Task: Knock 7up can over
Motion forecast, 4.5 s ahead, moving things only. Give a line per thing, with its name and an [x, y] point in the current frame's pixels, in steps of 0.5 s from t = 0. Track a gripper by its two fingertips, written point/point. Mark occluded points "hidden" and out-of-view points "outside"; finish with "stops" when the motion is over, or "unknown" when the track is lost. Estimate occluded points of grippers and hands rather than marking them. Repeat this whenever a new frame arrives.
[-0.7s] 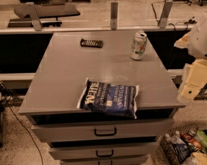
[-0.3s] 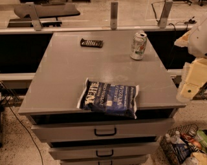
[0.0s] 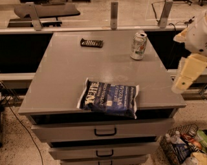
silver and green 7up can: [138, 46] [138, 46] [138, 46] [138, 46] [138, 46] [138, 46] [135, 47] [117, 56] [110, 60] [108, 61]
robot gripper: [176, 91]/[174, 39] [162, 76]/[169, 31] [152, 67]/[165, 28] [144, 63]/[159, 29] [139, 63]/[151, 32] [134, 63]/[142, 35] [130, 64]/[135, 37] [122, 64]/[125, 35] [120, 64]/[122, 32] [122, 64]/[122, 31]

